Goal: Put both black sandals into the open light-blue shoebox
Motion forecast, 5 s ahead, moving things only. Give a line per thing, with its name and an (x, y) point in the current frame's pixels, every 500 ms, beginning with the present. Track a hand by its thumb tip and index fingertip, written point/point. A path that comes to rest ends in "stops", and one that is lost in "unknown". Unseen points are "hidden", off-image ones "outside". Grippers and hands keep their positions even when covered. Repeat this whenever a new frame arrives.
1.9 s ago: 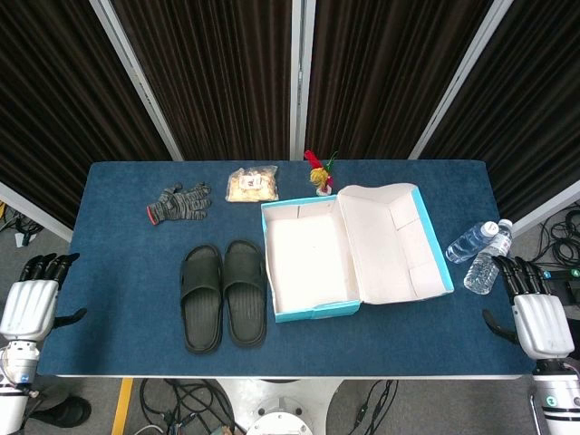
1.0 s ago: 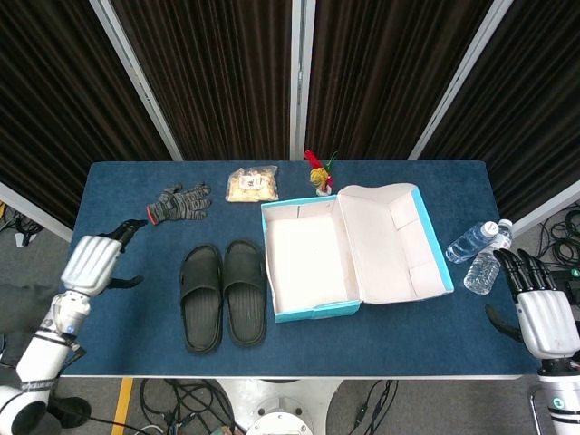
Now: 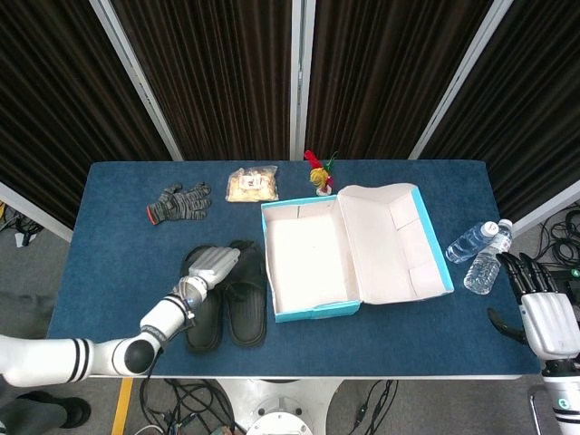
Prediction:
black sandal: (245, 292) (245, 292) (245, 292) (242, 289) (228, 255) (266, 236) (311, 235) (328, 239) (329, 244) (332, 255) (333, 260)
left robot hand: (243, 297)/(255, 243) (243, 292)/(256, 240) (236, 287)/(249, 244) (227, 280)/(240, 240) (211, 248)/(221, 206) (247, 229)/(257, 184) (292, 228)/(303, 184) (312, 234)/(321, 192) (316, 239)/(322, 199) (318, 252)/(326, 212) (320, 258)/(326, 215)
right robot hand: (488, 309)/(497, 254) (493, 311)/(500, 256) (493, 313)/(502, 257) (496, 313)/(504, 257) (494, 313)/(503, 257) (492, 312)/(501, 256) (493, 311)/(501, 255) (495, 311)/(502, 255) (496, 312)/(504, 256) stops

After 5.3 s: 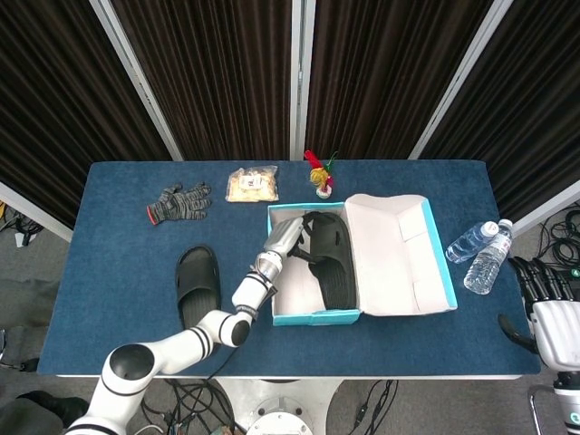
black sandal: (199, 298) (199, 298) (199, 298) (199, 298) (199, 298) (199, 296) (202, 282) (236, 243) (295, 248) (307, 248) (306, 242)
left robot hand: (320, 261)/(324, 215) (315, 255)/(322, 194) (271, 252)/(280, 191) (197, 263)/(207, 206) (195, 294)/(211, 246) (189, 290)/(202, 249) (190, 273)/(199, 236) (223, 231)/(228, 201) (284, 234)/(291, 206) (298, 238)/(305, 210) (296, 235)/(301, 207)
right robot hand: (499, 315)/(508, 258) (500, 316)/(508, 259) (497, 315)/(504, 258) (492, 312)/(498, 256) (489, 313)/(494, 258) (491, 314)/(498, 258) stops

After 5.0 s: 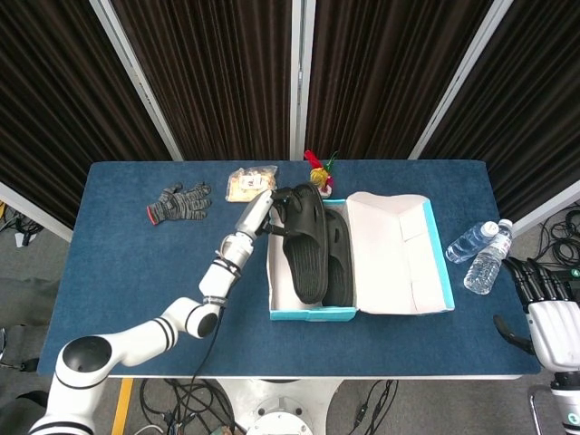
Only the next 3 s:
black sandal: (306, 242) (301, 252) (297, 255) (297, 255) (295, 256) stops
left robot hand: (295, 235)/(301, 207) (290, 248)/(295, 220) (286, 254)/(290, 225) (285, 258)/(287, 210) (282, 261)/(292, 204) (283, 261)/(303, 211) (281, 261)/(302, 216)

